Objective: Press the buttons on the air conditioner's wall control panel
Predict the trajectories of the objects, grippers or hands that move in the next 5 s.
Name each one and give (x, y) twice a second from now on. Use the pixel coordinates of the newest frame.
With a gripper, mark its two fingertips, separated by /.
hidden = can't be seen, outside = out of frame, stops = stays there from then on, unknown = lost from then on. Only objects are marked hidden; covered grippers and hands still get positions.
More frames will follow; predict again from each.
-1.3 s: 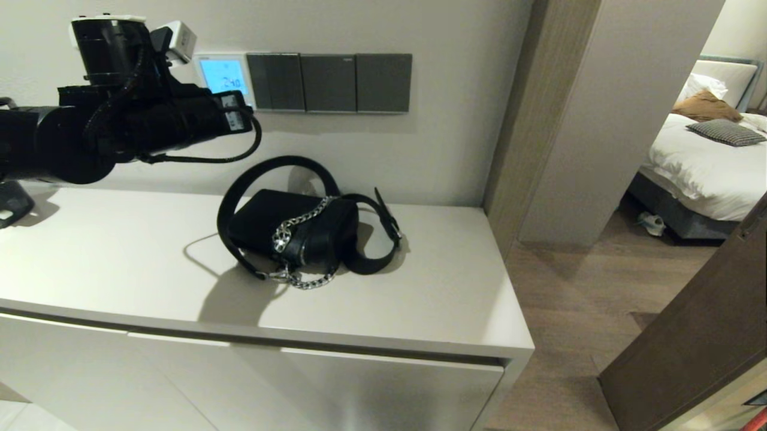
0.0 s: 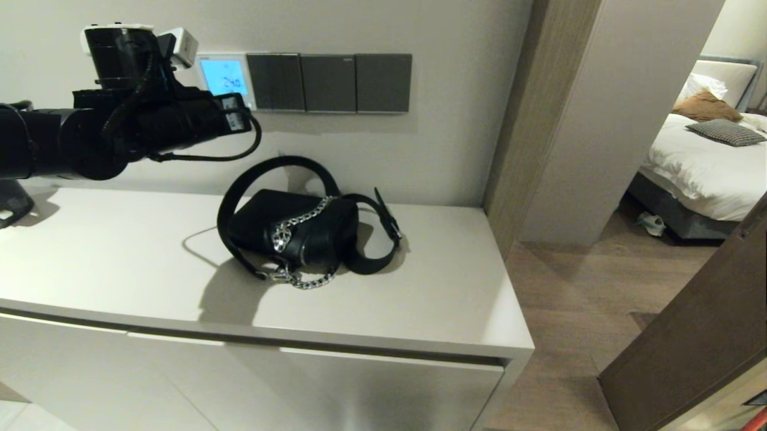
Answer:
black robot gripper: (251, 109)/(246, 109) (251, 109)/(246, 109) (251, 109)/(246, 109) (245, 111)/(240, 111) (217, 121)/(207, 131) (130, 152)/(101, 202) (55, 178)/(10, 263) outside outside outside outside

